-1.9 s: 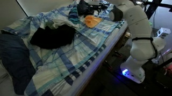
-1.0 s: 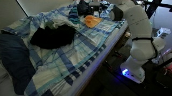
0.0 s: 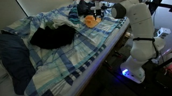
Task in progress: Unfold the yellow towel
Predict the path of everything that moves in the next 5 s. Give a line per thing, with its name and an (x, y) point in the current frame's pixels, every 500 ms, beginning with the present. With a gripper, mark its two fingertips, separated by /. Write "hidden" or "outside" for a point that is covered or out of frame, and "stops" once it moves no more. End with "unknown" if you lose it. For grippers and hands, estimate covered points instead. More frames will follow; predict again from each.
yellow towel: (92, 21) (92, 21) (92, 21) (92, 21) (92, 21) (92, 21) (91, 21) (92, 21) (94, 22) (96, 23) (96, 24)
gripper: (102, 20)/(96, 20) (100, 24)/(95, 23) (99, 26)/(94, 24) (98, 26)/(94, 23) (97, 26)/(92, 23) (95, 25)/(92, 23) (93, 24)/(93, 24) (94, 23)/(94, 23) (98, 23)/(98, 23) (100, 25)/(100, 24) (101, 25)/(100, 25)

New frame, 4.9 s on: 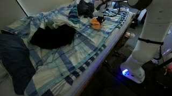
yellow towel: (96, 23) (98, 25) (100, 26) (102, 26) (103, 27) stops
gripper: (101, 25)/(100, 25) (102, 28)/(102, 28) (104, 28)/(104, 28) (109, 28)/(109, 28) (110, 30)/(107, 30) (113, 27)/(106, 27) (113, 25)/(106, 25) (111, 25)/(104, 27) (109, 25)/(102, 27) (106, 27)/(101, 28) (104, 28)/(103, 28)

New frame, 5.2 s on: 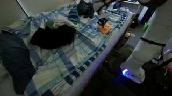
yellow towel: (104, 28) (104, 28) (103, 28) (101, 28) (98, 28) stops
gripper: (103, 28)/(103, 28) (100, 28)/(100, 28) (95, 26)/(94, 26) (89, 24)/(89, 24) (86, 24)/(86, 24) (88, 25)/(86, 25) (98, 20)/(93, 19) (106, 20)/(99, 20) (107, 21)/(100, 23) (106, 21)/(100, 24) (104, 21)/(100, 24)

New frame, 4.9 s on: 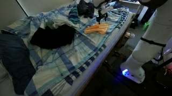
gripper: (105, 21)/(100, 24) (101, 21)/(98, 25) (97, 25)/(96, 28) (97, 27)/(97, 29) (97, 27)/(97, 27) (96, 24)/(96, 24) (95, 20)/(94, 20) (92, 20)/(91, 20) (91, 17)/(91, 17) (91, 18)/(90, 19) (94, 14)/(90, 17)

